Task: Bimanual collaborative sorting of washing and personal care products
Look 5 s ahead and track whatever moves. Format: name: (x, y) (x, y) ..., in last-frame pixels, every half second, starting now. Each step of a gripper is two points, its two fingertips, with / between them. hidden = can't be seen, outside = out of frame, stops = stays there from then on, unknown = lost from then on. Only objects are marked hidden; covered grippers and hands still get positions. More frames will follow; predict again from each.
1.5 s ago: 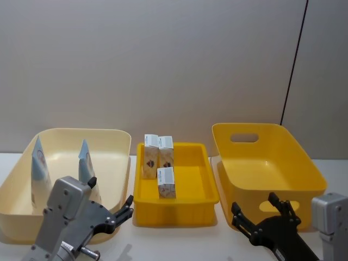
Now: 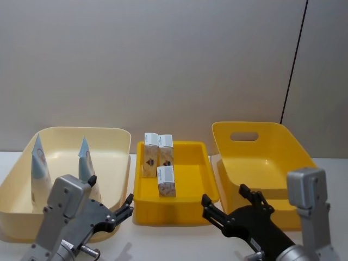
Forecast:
small white and beige carton: (166, 184) (166, 184) (166, 184) (166, 184) (166, 184) (166, 184) (169, 184) (171, 185) (171, 180) (175, 167) (211, 132)
robot's right gripper: (205, 200)/(241, 189) (198, 181)/(236, 170) (185, 174)/(221, 164) (167, 178)/(201, 168) (152, 180)/(184, 169) (149, 184)/(180, 173) (153, 184)/(182, 174) (161, 182)/(176, 176) (163, 180)/(176, 176) (167, 157)/(180, 153) (200, 119)/(214, 114)

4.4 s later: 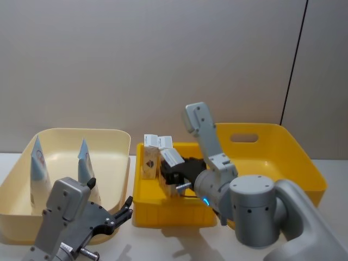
small white and beige carton: (172, 173) (203, 139) (245, 129) (255, 149) (243, 178) (241, 183) stops
robot's left gripper: (95, 178)/(130, 196) (95, 178)/(130, 196) (95, 178)/(130, 196) (95, 178)/(130, 196) (95, 178)/(130, 196) (95, 178)/(130, 196) (95, 178)/(130, 196) (83, 169)/(120, 187) (68, 162)/(107, 175) (76, 167)/(113, 177) (60, 167)/(96, 175)
robot's right gripper: (165, 164)/(178, 159) (190, 126)/(204, 121) (245, 114)/(260, 109) (256, 139)/(270, 134) (239, 164)/(263, 155) (237, 165)/(268, 153) (252, 142)/(287, 129) (278, 108)/(319, 94) (302, 80)/outside (312, 71)/outside (315, 68)/outside

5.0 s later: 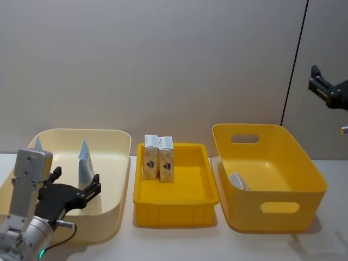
blue and white tube: (89, 178) (89, 178) (89, 178) (89, 178) (86, 178) (84, 178) (84, 178) (84, 178) (83, 174) (81, 154) (89, 118)
robot's left gripper: (60, 167)/(96, 175) (64, 168)/(99, 177) (70, 169)/(103, 179) (70, 168)/(102, 178) (75, 169)/(97, 176) (80, 171)/(91, 174) (81, 171)/(91, 174) (81, 171)/(91, 174) (80, 171)/(90, 174) (79, 148)/(89, 152) (85, 92)/(96, 97)

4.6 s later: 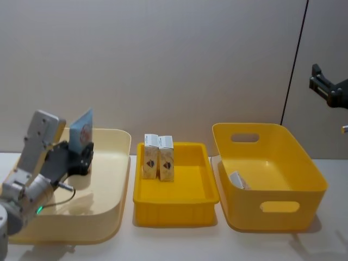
blue and white tube: (81, 150) (90, 110) (100, 70) (102, 72) (103, 86) (112, 91) (125, 92) (138, 93) (143, 94) (142, 94) (146, 95)
robot's left gripper: (79, 139)/(90, 144) (87, 83)/(98, 88) (99, 51)/(110, 56) (107, 65)/(117, 70) (100, 83)/(110, 88) (118, 69)/(128, 75) (138, 71)/(147, 77) (149, 84)/(158, 89) (140, 85)/(148, 90) (140, 84)/(148, 89) (150, 85)/(158, 90)
robot's right gripper: (316, 67)/outside (313, 67)/outside (282, 67)/(329, 48) (243, 83)/(282, 59) (220, 98)/(255, 71) (200, 113)/(232, 89) (167, 124)/(198, 105) (146, 118)/(178, 99) (164, 132)/(196, 112) (171, 137)/(202, 116) (164, 140)/(195, 120)

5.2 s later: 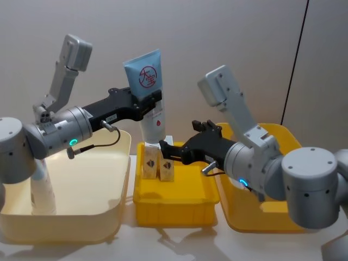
blue and white tube: (148, 96) (150, 95) (151, 97) (151, 99) (152, 99) (152, 99) (152, 99) (152, 99) (151, 99) (154, 95) (183, 91)
robot's left gripper: (152, 85)/(160, 90) (153, 84)/(161, 89) (155, 87)/(162, 92) (156, 89)/(163, 93) (157, 90)/(164, 94) (157, 89)/(164, 93) (156, 89)/(163, 93) (157, 88)/(164, 93) (156, 88)/(164, 93) (152, 85)/(170, 97) (149, 84)/(172, 98)
robot's right gripper: (163, 144)/(193, 124) (158, 149)/(189, 129) (153, 146)/(184, 126) (150, 143)/(181, 124) (144, 142)/(175, 124) (139, 137)/(170, 120) (142, 132)/(163, 121) (142, 132)/(163, 120) (142, 131)/(163, 120) (142, 131)/(163, 120) (169, 124)/(190, 114)

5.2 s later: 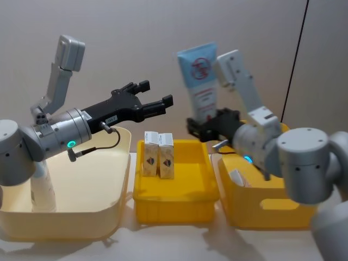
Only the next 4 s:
small white and beige carton: (241, 183) (241, 183) (241, 183) (241, 183) (241, 183) (242, 185) (250, 191) (259, 197) (267, 202)
blue and white tube: (201, 89) (252, 89) (274, 96) (297, 102) (300, 105) (285, 124) (264, 181) stops
robot's right gripper: (190, 123)/(211, 112) (238, 120)/(261, 112) (273, 124)/(297, 119) (289, 128)/(313, 124) (290, 130)/(314, 126) (277, 138)/(300, 133) (265, 144)/(298, 137) (263, 145)/(296, 138) (263, 146)/(296, 139)

